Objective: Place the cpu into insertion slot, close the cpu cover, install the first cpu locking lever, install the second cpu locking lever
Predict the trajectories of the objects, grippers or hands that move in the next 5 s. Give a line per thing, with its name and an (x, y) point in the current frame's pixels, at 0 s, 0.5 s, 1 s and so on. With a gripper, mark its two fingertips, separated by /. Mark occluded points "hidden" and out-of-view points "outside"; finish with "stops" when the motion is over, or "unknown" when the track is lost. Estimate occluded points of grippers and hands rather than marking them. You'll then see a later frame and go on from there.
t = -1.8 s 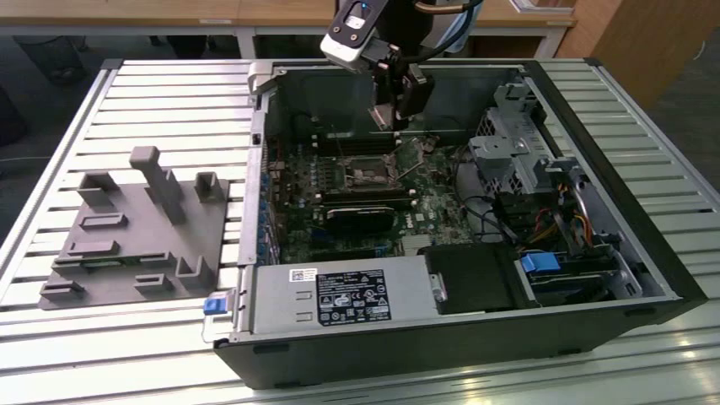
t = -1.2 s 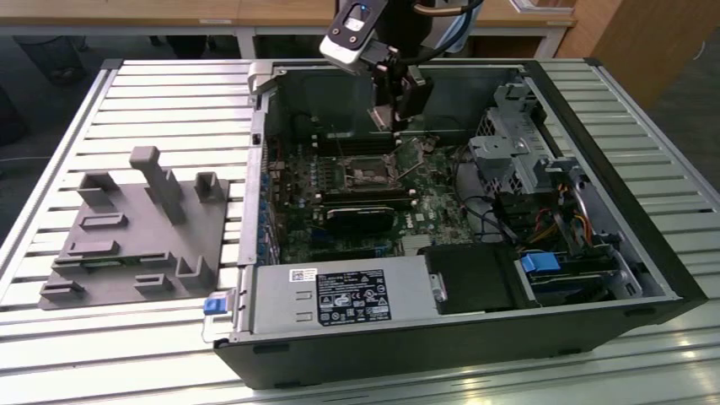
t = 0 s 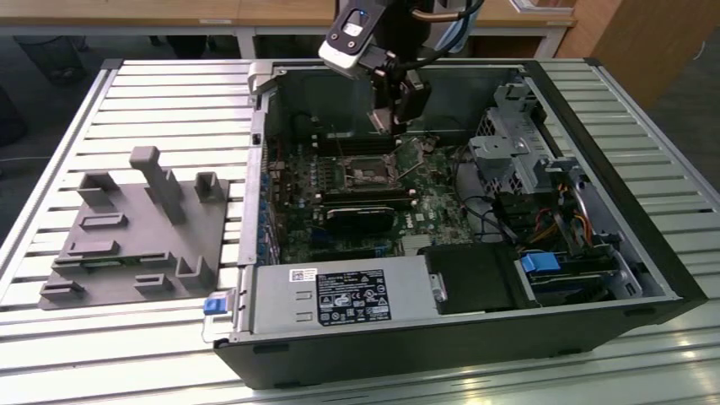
silver square CPU: (386, 119) (385, 120) (385, 122) (385, 124) (385, 127) (385, 131) (386, 134) (386, 137) stops
gripper: (401, 158)/(387, 135) (401, 159)/(387, 136) (401, 160)/(387, 137) (401, 162)/(387, 139) (402, 165)/(388, 142) (401, 170)/(389, 147) (399, 175)/(390, 151) stops

